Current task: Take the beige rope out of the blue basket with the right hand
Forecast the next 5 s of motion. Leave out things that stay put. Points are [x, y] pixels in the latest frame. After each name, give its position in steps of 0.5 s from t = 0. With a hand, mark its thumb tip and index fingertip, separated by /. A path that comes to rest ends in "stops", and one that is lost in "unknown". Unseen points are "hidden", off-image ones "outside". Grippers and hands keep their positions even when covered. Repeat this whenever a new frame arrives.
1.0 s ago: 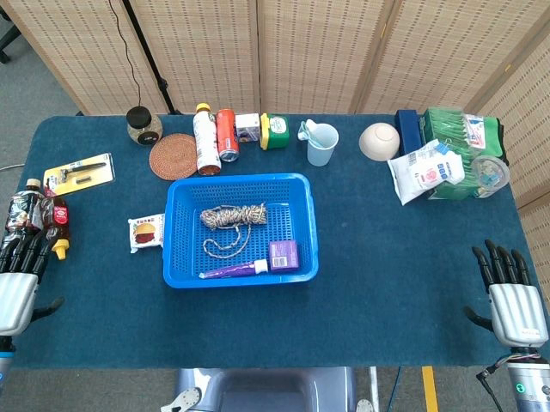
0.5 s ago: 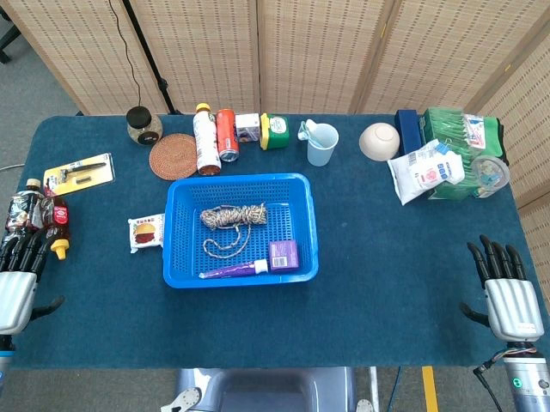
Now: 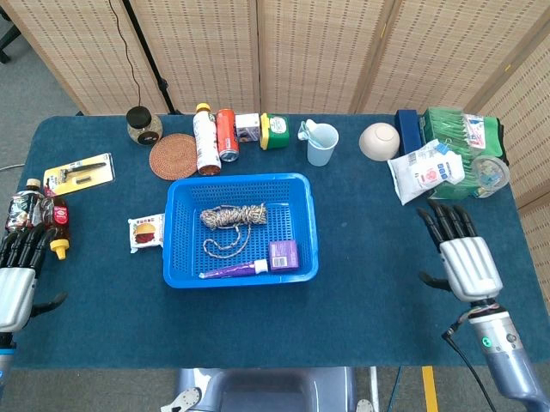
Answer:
beige rope bundle: [233, 222] [233, 222] [233, 222] [233, 222] [233, 222] [233, 222] [236, 222] [238, 222] [238, 218] [258, 197] [339, 150]
left robot hand: [66, 294]/[52, 230] [64, 293]/[51, 229] [59, 287]/[42, 224] [59, 282]/[42, 218] [59, 280]/[42, 216] [57, 280]/[40, 215] [55, 280]/[38, 215] [55, 280]/[37, 216] [57, 283]/[40, 219] [59, 286]/[42, 221] [61, 287]/[44, 222]
right robot hand: [420, 275]/[418, 209] [321, 249]/[300, 185] [268, 244]/[242, 191] [256, 243]/[233, 199] [250, 239]/[233, 200] [250, 238]/[234, 209] [253, 233]/[237, 206] [253, 231]/[238, 206] [254, 225]/[242, 203] [275, 205]/[268, 184] [359, 163]/[355, 139]

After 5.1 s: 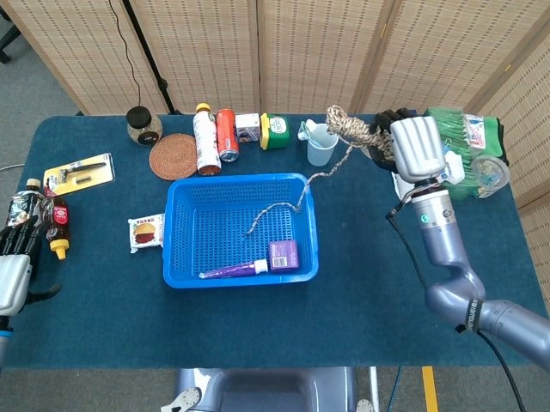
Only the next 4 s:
beige rope bundle: [355, 141] [387, 179] [413, 191] [478, 156] [464, 158] [398, 197] [378, 224] [377, 231] [378, 231]
right robot hand: [376, 154]/[372, 130] [404, 191]/[403, 171] [431, 203]/[428, 182] [496, 169]/[499, 150] [476, 169]/[479, 150] [413, 209]/[410, 189] [391, 235]/[384, 214] [400, 251]/[388, 205] [424, 275]/[414, 215]

